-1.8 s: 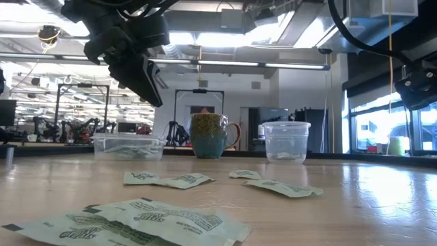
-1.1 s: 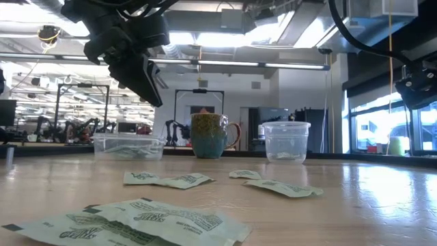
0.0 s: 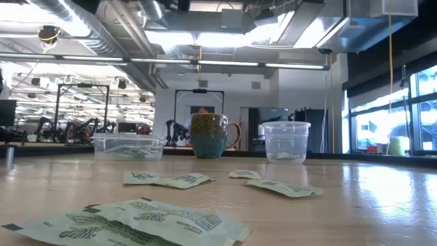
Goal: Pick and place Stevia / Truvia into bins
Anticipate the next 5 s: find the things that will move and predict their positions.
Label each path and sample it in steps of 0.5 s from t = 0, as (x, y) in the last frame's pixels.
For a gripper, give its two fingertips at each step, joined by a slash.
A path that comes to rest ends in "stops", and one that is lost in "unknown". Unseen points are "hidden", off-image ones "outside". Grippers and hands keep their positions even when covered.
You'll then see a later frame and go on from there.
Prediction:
green sweetener packet: hidden hidden hidden hidden (179, 26) (145, 105) (141, 127) (132, 143) (138, 148) stops
robot's left gripper: outside outside outside outside (173, 43)/(172, 42) (137, 111)/(137, 111) (130, 130)/(130, 130) (128, 137)/(128, 137) (128, 132)/(127, 133) (149, 113)/(148, 113) (142, 88)/(135, 85)
robot's right gripper: outside outside outside outside outside (250, 18)/(250, 30) (251, 18)/(250, 30) (251, 18)/(250, 30) (250, 18)/(250, 30) (260, 30)/(259, 40) (272, 59)/(272, 66)

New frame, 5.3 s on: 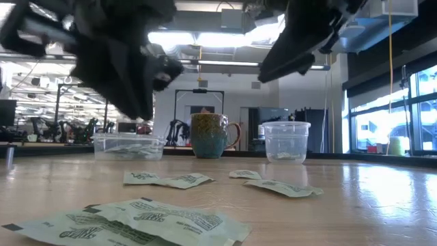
green sweetener packet: (142, 178) (143, 178) (146, 176) (145, 166) (140, 118) (147, 103) (128, 130) (124, 139) (125, 143) stops
green sweetener packet: (184, 181) (187, 181) (197, 179) stops
robot's left gripper: (150, 113)/(141, 112) (145, 155)/(135, 156) (143, 175)/(136, 176) (136, 174)/(135, 174) (129, 119)/(129, 119) (144, 99)/(144, 99) (120, 134)/(120, 134) (119, 134)/(119, 136) (164, 90)/(164, 88) (193, 54)/(190, 48) (204, 96)/(197, 92)
robot's right gripper: (262, 72)/(261, 80) (258, 83)/(257, 91) (258, 83)/(257, 91) (258, 82)/(257, 90) (257, 81)/(257, 89) (257, 81)/(257, 90) (258, 81)/(257, 90) (258, 81)/(257, 90) (264, 74)/(260, 83) (271, 77)/(266, 86) (293, 68)/(285, 78)

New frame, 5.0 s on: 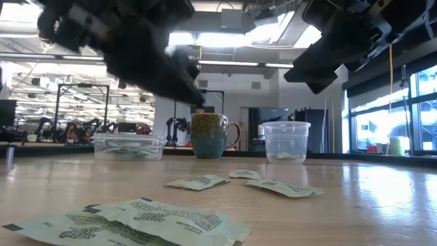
green sweetener packet: (198, 182) (198, 182) (198, 182) (198, 181) (196, 156) (193, 126) (154, 97) (137, 133) (136, 140) (135, 144) (135, 144)
robot's left gripper: (204, 96)/(197, 92) (201, 141)/(186, 140) (199, 162)/(189, 163) (193, 175)/(186, 177) (188, 178)/(188, 178) (186, 124)/(186, 124) (149, 93)/(149, 93) (133, 128)/(133, 128) (135, 134)/(135, 134) (141, 125)/(142, 125) (163, 79)/(159, 74)

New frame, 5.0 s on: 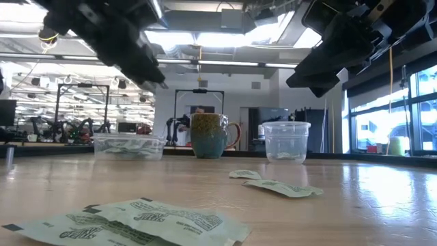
green sweetener packet: (245, 175) (245, 175) (245, 175) (248, 174) (243, 172) (217, 140) (171, 104) (138, 125) (130, 142) (129, 143) (127, 144)
robot's left gripper: (163, 79)/(159, 74) (210, 103)/(206, 101) (241, 149)/(239, 151) (240, 171)/(238, 174) (234, 177)/(233, 177) (219, 132)/(219, 132) (163, 92)/(163, 92) (129, 123)/(129, 124) (124, 133)/(124, 133) stops
robot's right gripper: (295, 73)/(287, 84) (294, 73)/(287, 84) (295, 74)/(287, 84) (295, 74)/(287, 84) (295, 74)/(287, 84) (295, 74)/(287, 84) (296, 75)/(288, 85) (296, 75)/(288, 85) (288, 80)/(277, 89) (269, 152)/(260, 152) (273, 187)/(268, 185)

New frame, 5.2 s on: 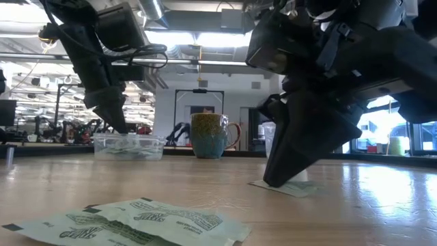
green sweetener packet: (288, 187) (290, 187) (298, 187) (300, 187) (302, 187) (287, 183) (273, 113) (262, 33) hidden hidden hidden
robot's left gripper: (125, 132)/(125, 134) (125, 132)/(126, 134) (125, 132)/(125, 134) (125, 133)/(125, 135) (125, 133)/(125, 135) (124, 133)/(124, 135) (135, 122)/(134, 123) (183, 62)/(179, 59) outside outside outside
robot's right gripper: (273, 188)/(271, 187) (281, 192)/(280, 191) (294, 199)/(285, 195) (292, 199)/(291, 199) (305, 214)/(292, 207) (295, 213)/(293, 212) (288, 181)/(288, 181) (244, 20)/(244, 20) outside outside outside

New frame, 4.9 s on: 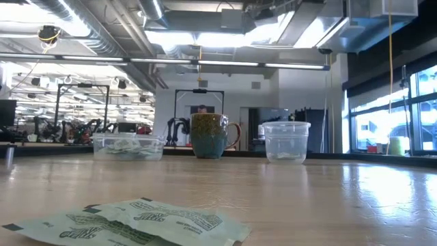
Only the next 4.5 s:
green sweetener packet: hidden hidden hidden hidden (166, 95) (152, 121) (143, 124) (131, 130) (126, 140) (125, 142)
robot's left gripper: outside outside outside outside (158, 87)/(158, 87) (148, 116)/(148, 116) (136, 121)/(136, 121) (127, 124)/(126, 126) (141, 86)/(141, 85) (167, 30)/(160, 22)
robot's right gripper: outside outside outside outside (238, 15)/(232, 33) (235, 42)/(230, 56) (226, 86)/(221, 95) (229, 92)/(223, 100) (267, 72)/(259, 77) (329, 26)/(314, 41)

